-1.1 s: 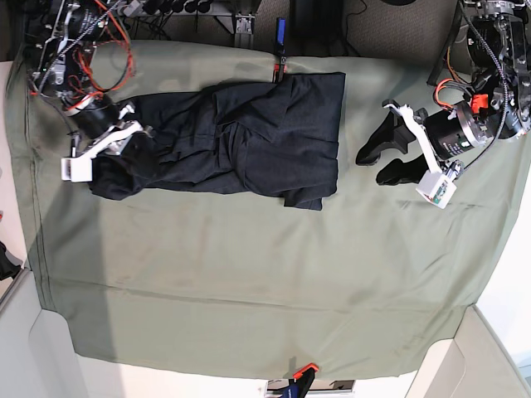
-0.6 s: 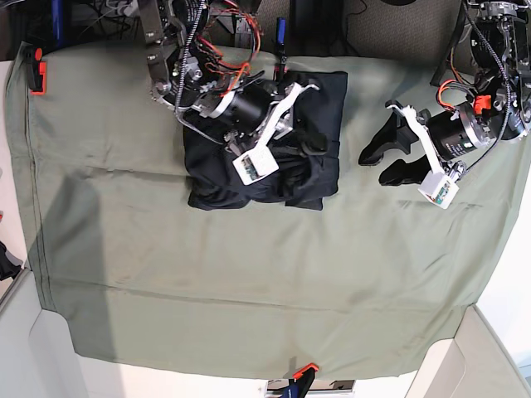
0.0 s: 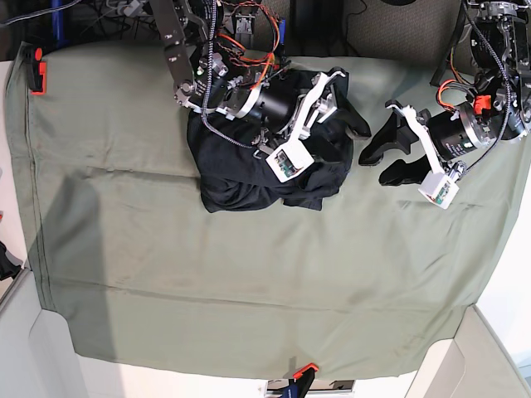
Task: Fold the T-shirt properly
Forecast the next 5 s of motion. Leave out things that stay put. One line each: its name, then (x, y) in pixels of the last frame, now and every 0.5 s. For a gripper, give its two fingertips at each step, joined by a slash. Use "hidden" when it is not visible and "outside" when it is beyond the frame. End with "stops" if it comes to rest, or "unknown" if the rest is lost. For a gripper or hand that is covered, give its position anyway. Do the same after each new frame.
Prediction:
robot's left gripper: (379, 176)/(357, 156) (384, 168)/(363, 148) (380, 148)/(360, 129) (383, 146)/(363, 127) (421, 147)/(401, 132) (335, 95)/(334, 93) (301, 100)/(300, 99) (357, 102)/(356, 100) (346, 88)/(344, 86) (332, 78)/(330, 77) (332, 125)/(330, 124)
robot's right gripper: (363, 144)/(337, 164) (318, 201)/(289, 220) (251, 153)/(251, 153) (331, 117)/(331, 117) (387, 126)/(387, 126) (230, 258)/(230, 258) (217, 237)/(217, 237) (204, 235)/(204, 235) stops

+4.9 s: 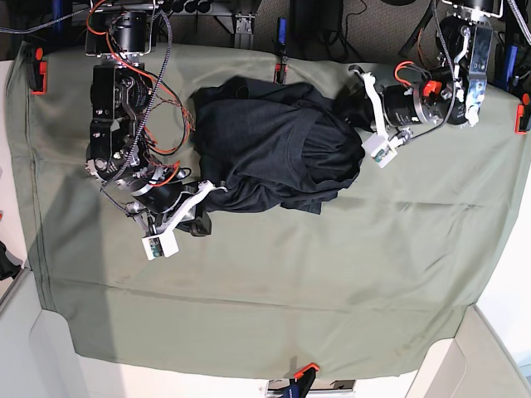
dark navy T-shirt: (276, 146) (279, 163) (284, 163) (282, 165) (272, 159) (276, 158) stops
robot's left gripper: (335, 119)/(333, 118) (341, 179)/(340, 178) (348, 186)/(346, 185) (311, 212)/(309, 211) (289, 202)/(288, 201) (353, 232)/(352, 230) (309, 185)/(308, 183) (329, 191)/(328, 189) (382, 171)/(381, 170) outside outside
robot's right gripper: (205, 236)/(205, 236) (200, 231)/(200, 231) (231, 224)/(231, 224) (238, 176)/(238, 176) (248, 148)/(248, 148) (198, 180)/(198, 180) (174, 194)/(174, 194) (174, 193)/(174, 193) (149, 166)/(149, 166) (127, 37)/(127, 37) outside

